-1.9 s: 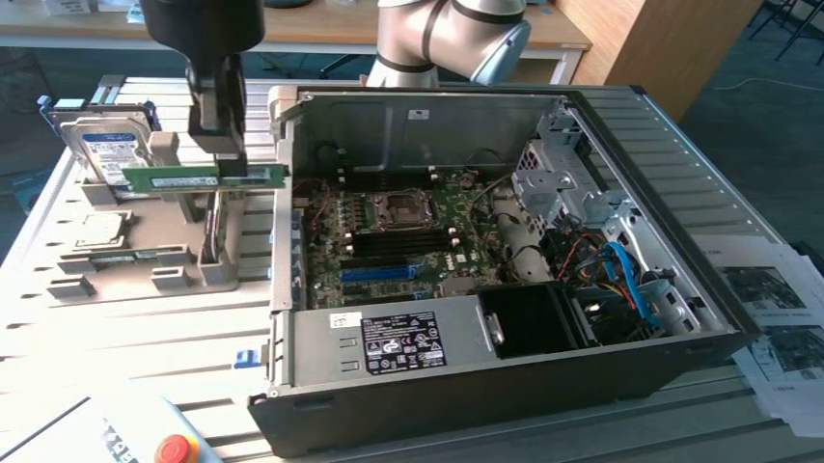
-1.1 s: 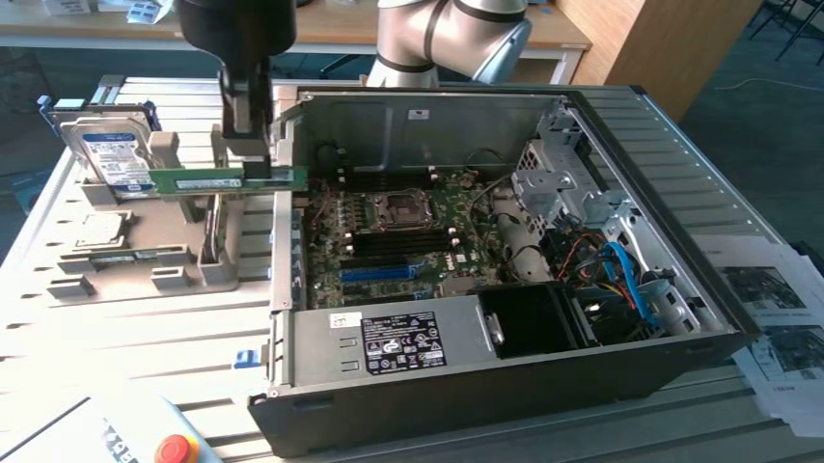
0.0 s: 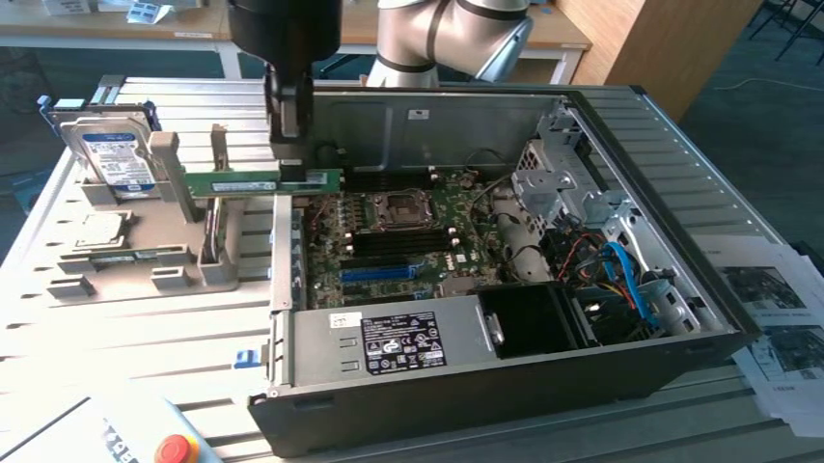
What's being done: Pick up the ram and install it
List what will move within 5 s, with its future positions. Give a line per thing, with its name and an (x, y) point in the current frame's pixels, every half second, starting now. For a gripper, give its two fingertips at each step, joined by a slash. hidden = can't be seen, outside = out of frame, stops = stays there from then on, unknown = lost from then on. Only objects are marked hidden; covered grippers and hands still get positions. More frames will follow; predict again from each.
green RAM stick: (264, 183) (279, 183) (295, 184) (313, 185) (330, 186) (346, 186) (363, 188) (379, 188) (395, 189) (410, 189) (423, 190)
gripper: (285, 190)/(285, 191) (300, 192)/(300, 194) (316, 194)/(316, 196) (332, 196)/(332, 198) (348, 198)/(348, 199) (364, 200)/(364, 201) (381, 202)/(381, 203) (397, 203)/(397, 205) (414, 205)/(414, 206) (429, 206)/(429, 208) (444, 208)/(445, 209)

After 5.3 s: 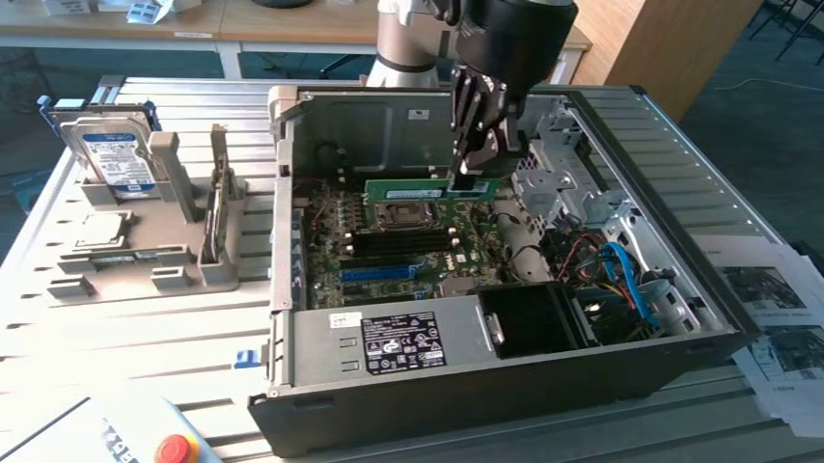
green RAM stick: (431, 190) (431, 193) (431, 196) (431, 198) (431, 197) (430, 197) (429, 191) (428, 183) (427, 178) (426, 174) (425, 171)
gripper: (453, 208)/(453, 210) (455, 208)/(455, 210) (454, 213)/(455, 214) (454, 218)/(454, 219) (453, 219)/(454, 221) (453, 218)/(453, 219) (453, 212)/(454, 213) (454, 203)/(454, 204) (454, 197)/(454, 199) (453, 193)/(454, 194) (453, 190)/(453, 191)

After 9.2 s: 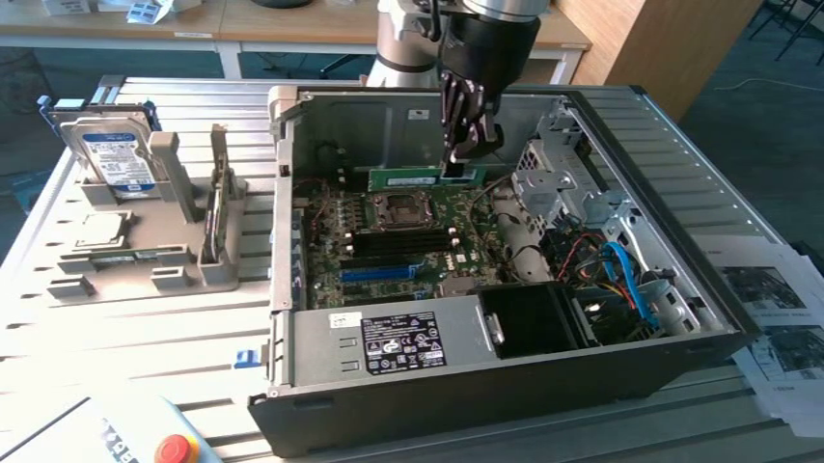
green RAM stick: (426, 179) (426, 181) (425, 184) (425, 187) (425, 190) (424, 193) (424, 195) (424, 195) (423, 198) (422, 202) (420, 206)
gripper: (455, 198)/(456, 199) (455, 202)/(455, 203) (455, 203)/(455, 204) (454, 205)/(454, 206) (453, 212)/(453, 213) (453, 216)/(453, 217) (452, 216)/(453, 217) (452, 217)/(453, 218) (452, 219)/(452, 220) (451, 224)/(451, 225) (450, 229)/(450, 230)

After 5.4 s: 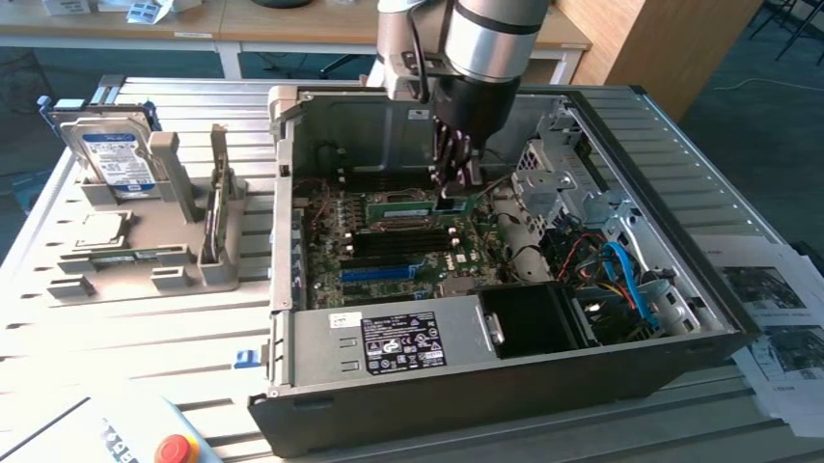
green RAM stick: (420, 211) (419, 216) (418, 218) (418, 220) (417, 220) (415, 220) (414, 220) (413, 221) (413, 222) stops
gripper: (449, 234)/(449, 235) (448, 240)/(448, 241) (447, 245)/(447, 246) (447, 246)/(447, 247) (446, 246)/(446, 247) (443, 245)/(444, 246) (441, 244)/(441, 246) (441, 245)/(441, 246) (441, 247)/(441, 248) stops

